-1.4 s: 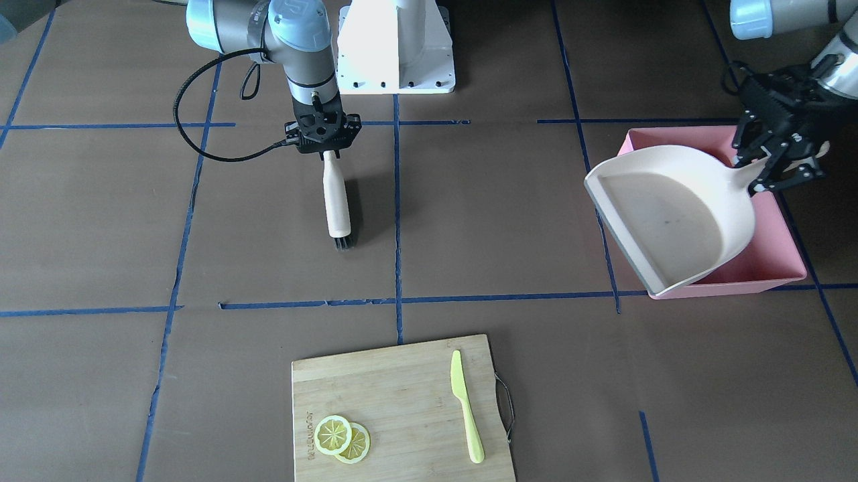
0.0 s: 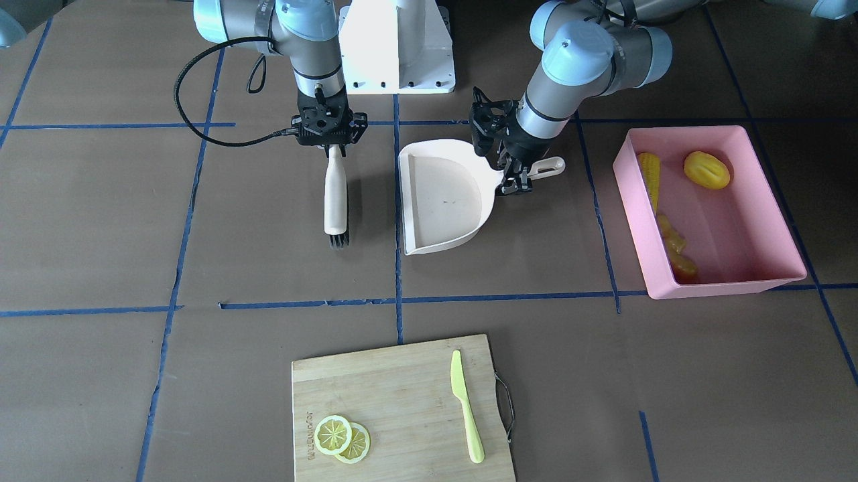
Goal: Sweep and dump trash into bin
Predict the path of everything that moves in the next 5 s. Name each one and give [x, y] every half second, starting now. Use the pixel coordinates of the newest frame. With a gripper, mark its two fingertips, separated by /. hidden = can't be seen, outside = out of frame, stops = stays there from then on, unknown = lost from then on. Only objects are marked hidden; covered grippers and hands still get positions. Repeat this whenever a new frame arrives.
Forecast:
white brush with black bristles: [335, 191] [336, 190] [336, 189] [337, 189] [337, 189] [337, 189] [337, 189] [336, 189] [335, 192] [309, 196] [240, 203]
robot's left gripper: [496, 197]/[493, 183] [493, 205]/[490, 191] [489, 212]/[485, 192] [494, 209]/[486, 171] [555, 200]/[539, 161] [682, 226]/[650, 188] outside/[828, 205] outside outside stops
robot's right gripper: [347, 156]/[334, 156] [348, 154]/[335, 155] [348, 153]/[335, 154] [348, 154]/[335, 154] [347, 154]/[335, 155] [346, 154]/[334, 155] [346, 154]/[334, 155] [347, 154]/[335, 154] [348, 154]/[336, 154] [338, 163]/[325, 164] [267, 163]/[254, 164]

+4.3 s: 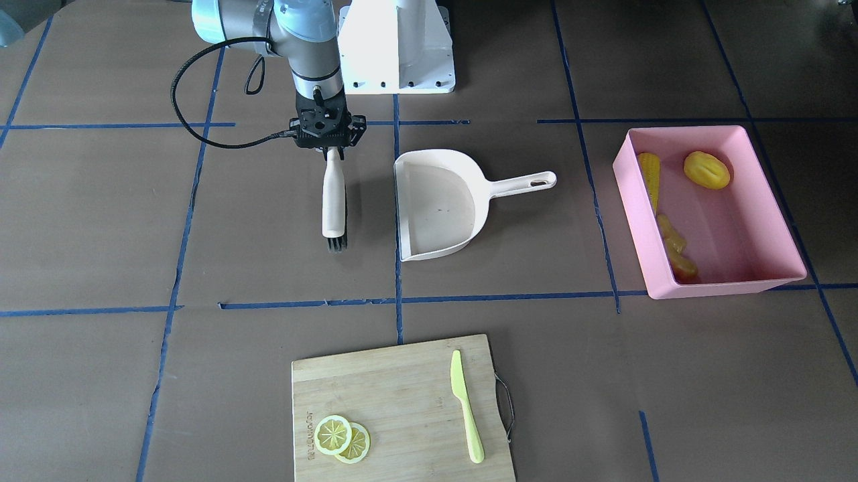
white brush with black bristles: [334, 194] [265, 201] [193, 203] [114, 199] [35, 195] [22, 195] stops
robot's right gripper: [345, 159]/[332, 159] [303, 165]/[290, 165] [203, 166]/[189, 167] [111, 156]/[97, 157] [50, 157]/[37, 158] [49, 159]/[36, 160] [53, 163]/[33, 163] [40, 160]/outside outside outside outside

